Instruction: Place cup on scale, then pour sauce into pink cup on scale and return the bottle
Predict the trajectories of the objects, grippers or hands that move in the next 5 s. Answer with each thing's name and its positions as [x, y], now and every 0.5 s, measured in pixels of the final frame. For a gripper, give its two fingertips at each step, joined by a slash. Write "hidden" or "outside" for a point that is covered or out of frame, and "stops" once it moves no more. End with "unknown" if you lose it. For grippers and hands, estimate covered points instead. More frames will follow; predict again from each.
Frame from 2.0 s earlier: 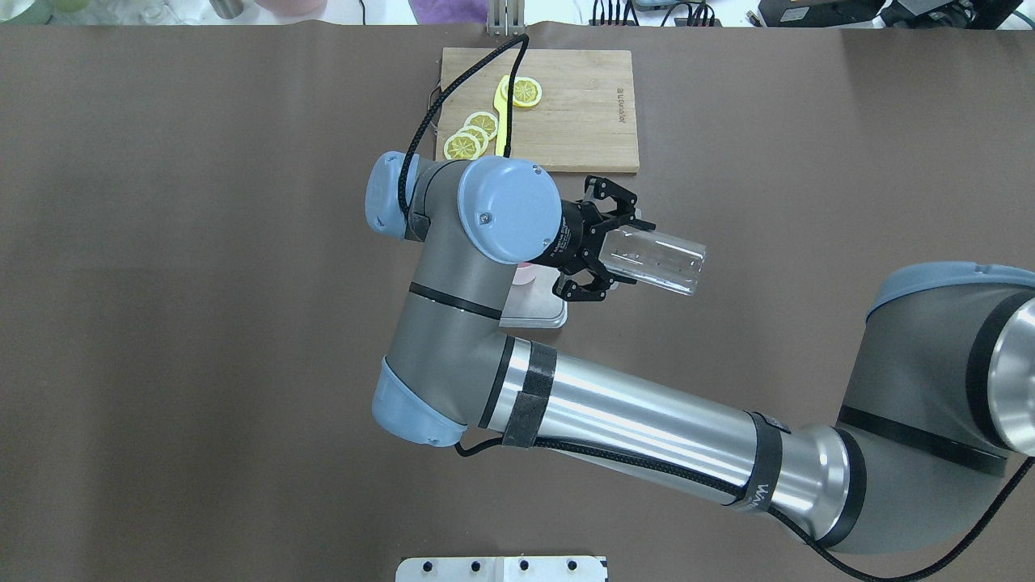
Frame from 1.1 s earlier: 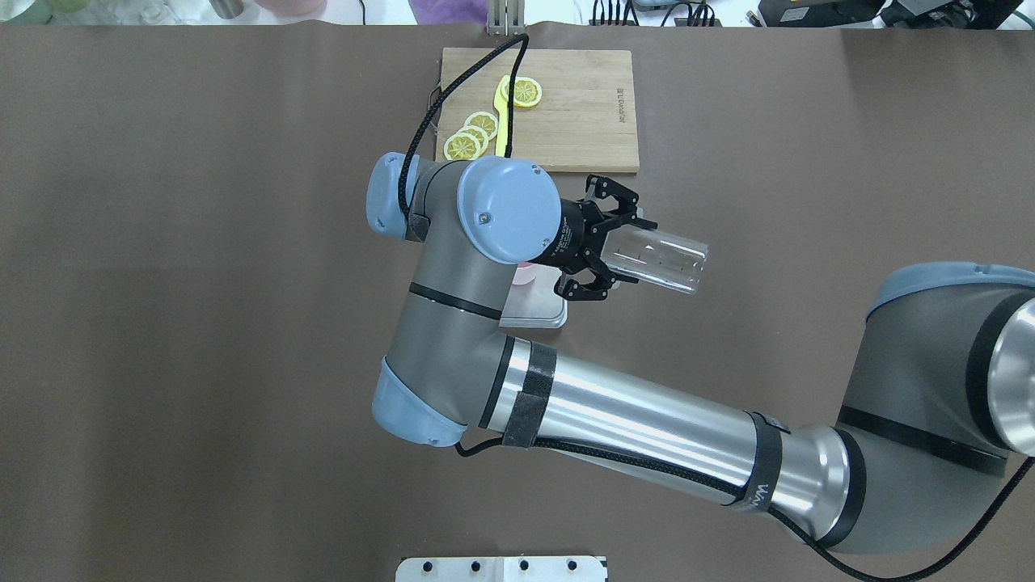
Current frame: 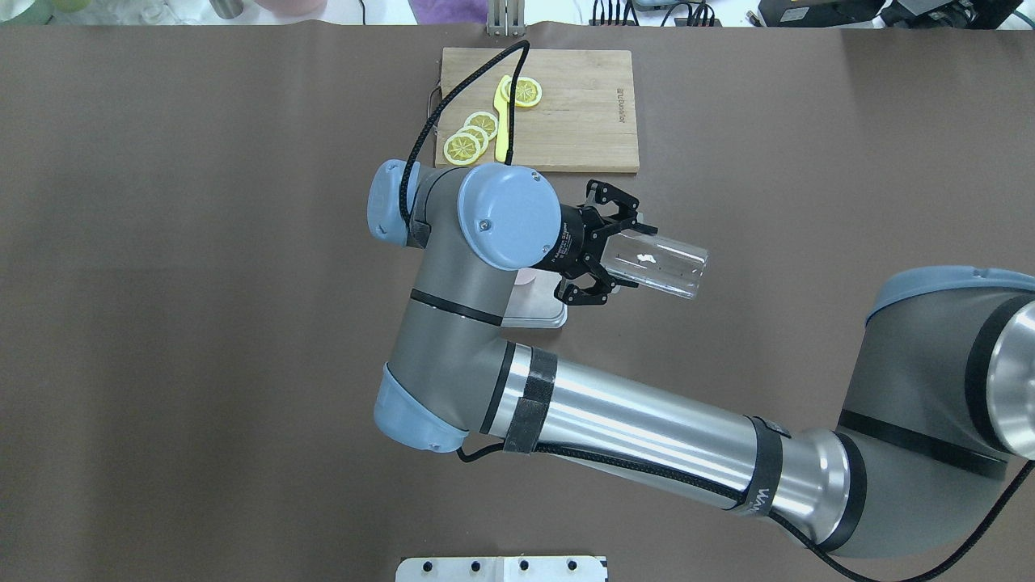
clear glass sauce bottle with metal spout: [634, 259] [632, 259] [632, 259] [643, 260] [645, 255] [640, 248] [643, 237] [661, 228] [673, 229] [692, 231] [703, 232]
black two-finger gripper: [636, 286]/[655, 231] [633, 286]/[653, 231] [632, 285]/[651, 231] [640, 286]/[661, 233] [640, 281]/[661, 230] [633, 274]/[654, 224] [632, 264]/[655, 215] [646, 255]/[670, 207] [651, 253]/[678, 207] [671, 255]/[697, 208] [682, 255]/[708, 209]

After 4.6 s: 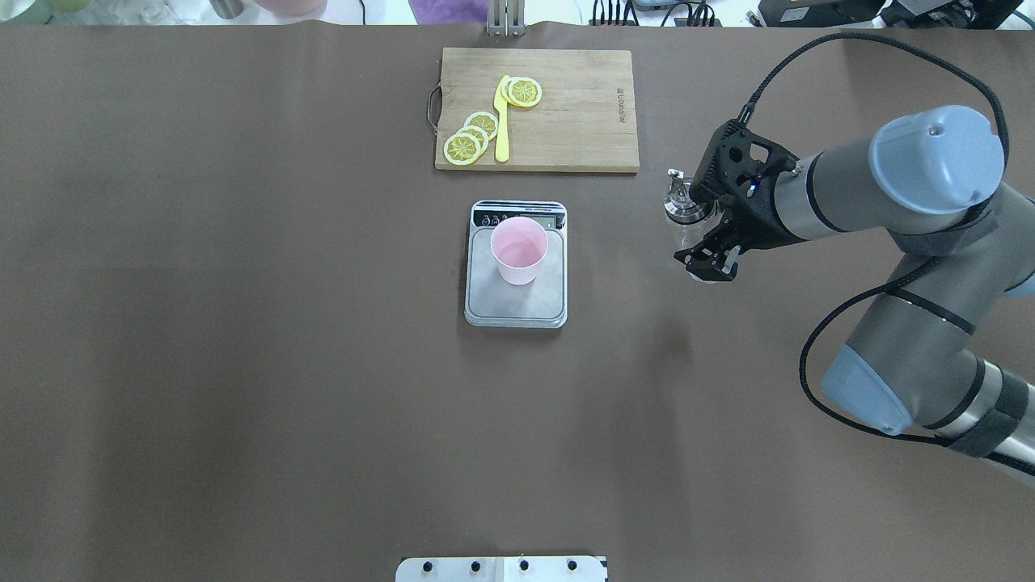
clear glass sauce bottle with metal spout: [697, 231] [705, 232] [712, 232] [717, 233] [713, 236] [711, 233] [717, 236] [720, 238] stops
black two-finger gripper: [676, 255]/[702, 209] [684, 255]/[710, 209] [691, 254]/[717, 210] [696, 254]/[722, 211] [694, 257]/[718, 213] [691, 253]/[715, 211] [699, 257]/[721, 215] [702, 259]/[724, 217] [701, 259]/[724, 217] [700, 263]/[724, 217] [707, 271]/[729, 215]

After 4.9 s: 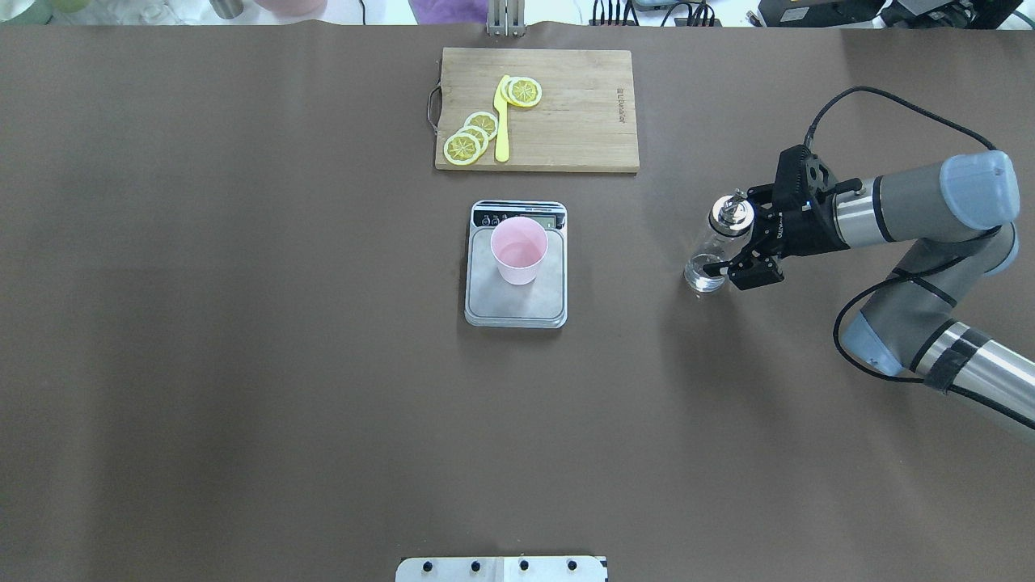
black two-finger gripper: [705, 270]/[728, 213] [713, 275]/[735, 219] [722, 281]/[742, 225] [732, 286]/[750, 231] [749, 285]/[764, 231] [775, 255]/[796, 211] [808, 209]/[827, 184] [847, 167]/[859, 158] [902, 153]/[913, 140] [941, 150]/[948, 133] [959, 150]/[964, 131]

